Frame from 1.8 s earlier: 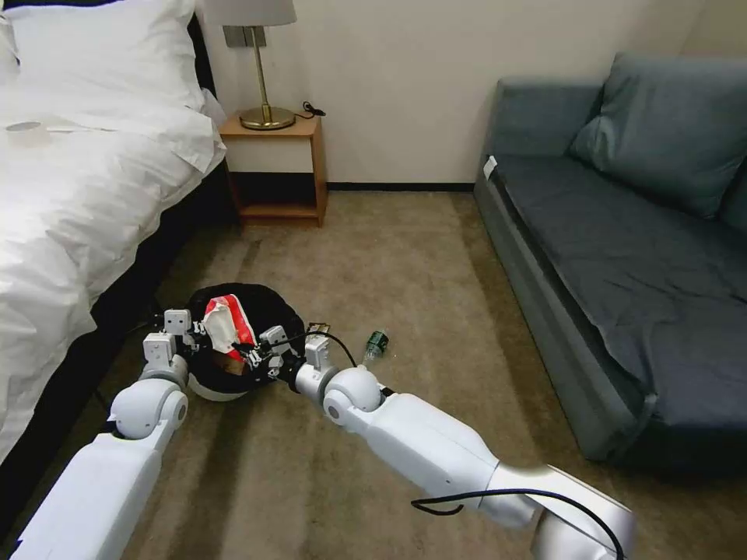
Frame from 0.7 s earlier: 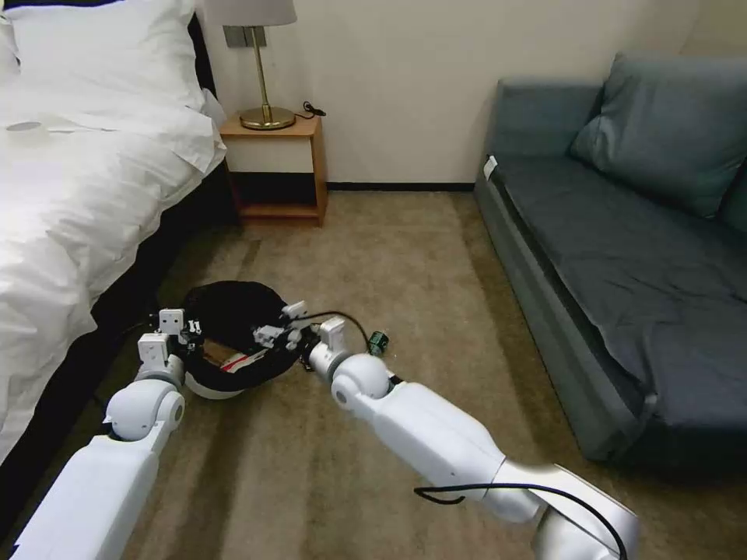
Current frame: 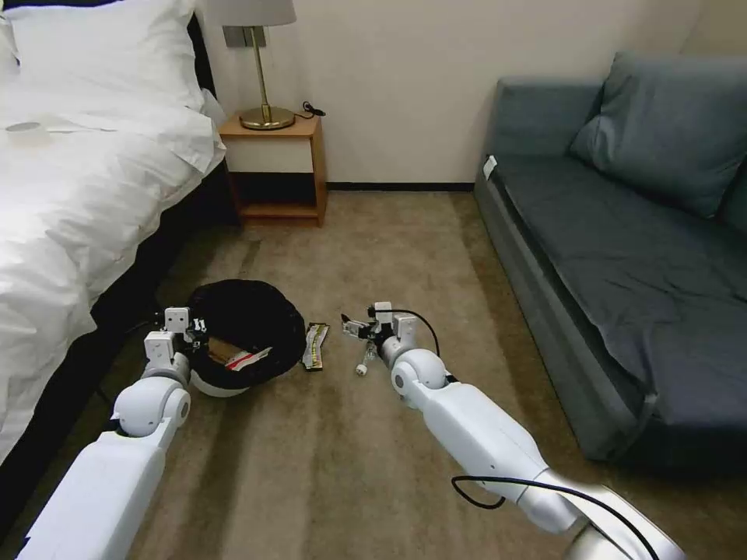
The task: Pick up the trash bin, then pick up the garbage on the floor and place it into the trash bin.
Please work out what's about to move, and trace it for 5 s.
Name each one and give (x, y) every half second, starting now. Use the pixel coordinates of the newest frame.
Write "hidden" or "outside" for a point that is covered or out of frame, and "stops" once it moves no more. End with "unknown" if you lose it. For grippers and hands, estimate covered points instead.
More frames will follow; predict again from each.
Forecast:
clear plastic bottle with green label: (375, 349) (375, 349) (375, 351) (375, 355) (375, 362) (375, 370) (375, 377) (375, 385) (376, 394) (376, 403) (378, 412)
yellow and silver snack wrapper: (314, 347) (314, 347) (314, 348) (313, 353) (312, 359) (311, 367) (310, 374) (309, 382) (309, 390) (308, 398) (307, 407)
robot's right gripper: (364, 318) (376, 324) (374, 325) (373, 326) (370, 326) (368, 328) (366, 329) (364, 330) stops

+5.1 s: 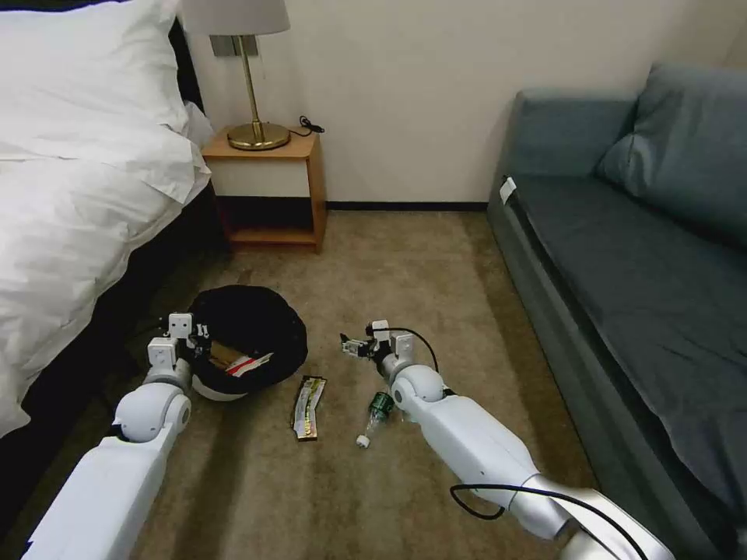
clear plastic bottle with green label: (378, 414) (378, 414) (378, 414) (378, 414) (379, 413) (382, 404) (377, 397) (366, 359) (345, 323) (320, 294) (287, 284)
robot's right gripper: (362, 335) (365, 350) (389, 391) (388, 405) (382, 421) (380, 421) (377, 415) (368, 384) (347, 345) (329, 317) (287, 311)

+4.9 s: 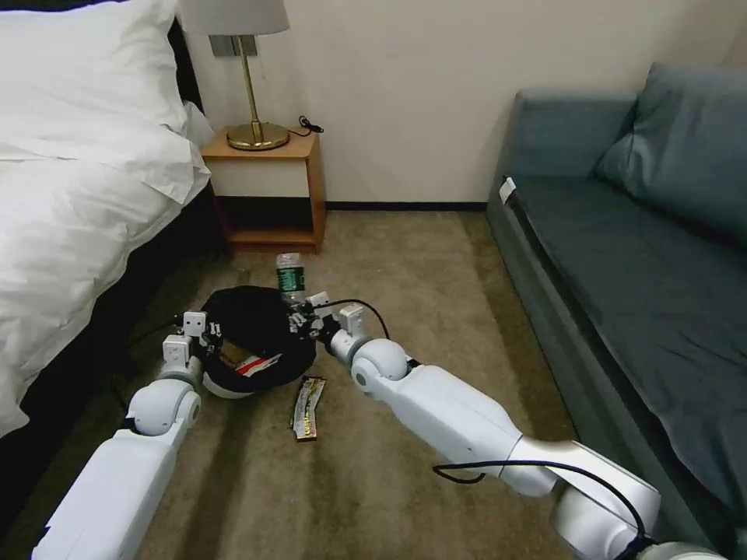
white trash bin with black liner: (256, 339) (256, 341) (254, 342) (251, 338) (248, 336) (242, 332) (240, 331) (242, 334) (242, 335) (243, 333) (247, 332)
red and white wrapper: (258, 364) (257, 365) (256, 365) (252, 364) (248, 363) (242, 360) (239, 359) (240, 361) stops
clear plastic bottle with green label: (292, 281) (268, 296) (259, 299) (252, 344) (250, 353) (244, 348) (242, 346) (244, 348) (244, 350) (246, 347) (250, 346)
robot's left gripper: (212, 319) (212, 320) (209, 320) (207, 318) (203, 316) (194, 311) (191, 309) (196, 312) (194, 315) (195, 312) (202, 315)
robot's right gripper: (295, 308) (270, 323) (267, 323) (276, 310) (338, 311) (359, 352) (340, 399) (308, 417) (298, 431) (298, 427) (316, 423)

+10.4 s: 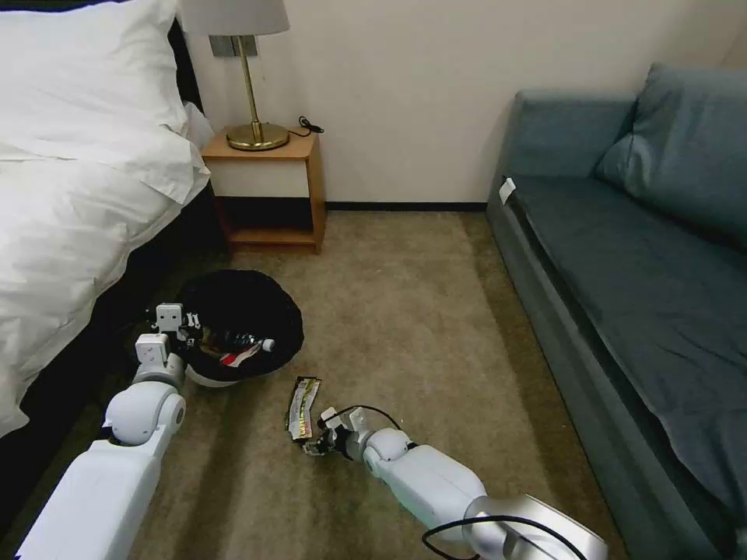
yellow and silver snack wrapper: (302, 408) (302, 408) (302, 408) (302, 408) (302, 408) (302, 408) (301, 413) (299, 421) (298, 426) stops

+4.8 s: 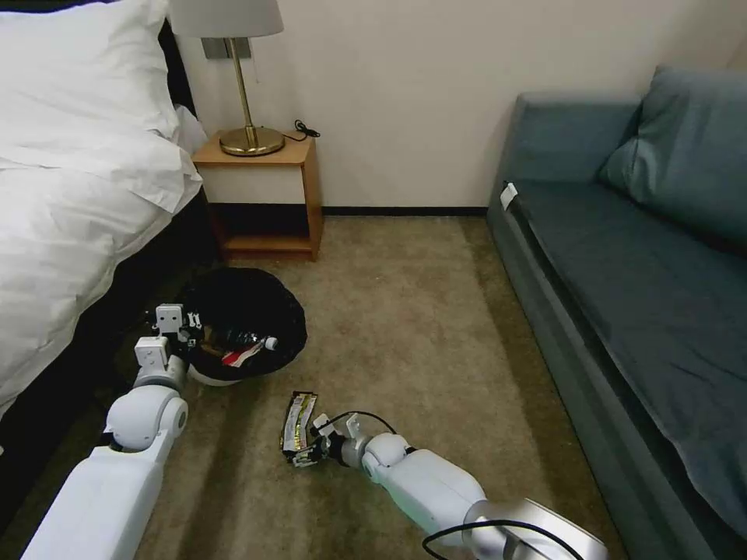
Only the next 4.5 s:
yellow and silver snack wrapper: (298, 426) (297, 437) (296, 446) (295, 447) (295, 446) (299, 442) (297, 418) (312, 376) (340, 329) (343, 274)
robot's right gripper: (303, 441) (302, 443) (299, 448) (301, 459) (302, 459) (300, 459) (296, 436) (293, 386) (333, 339) (354, 282)

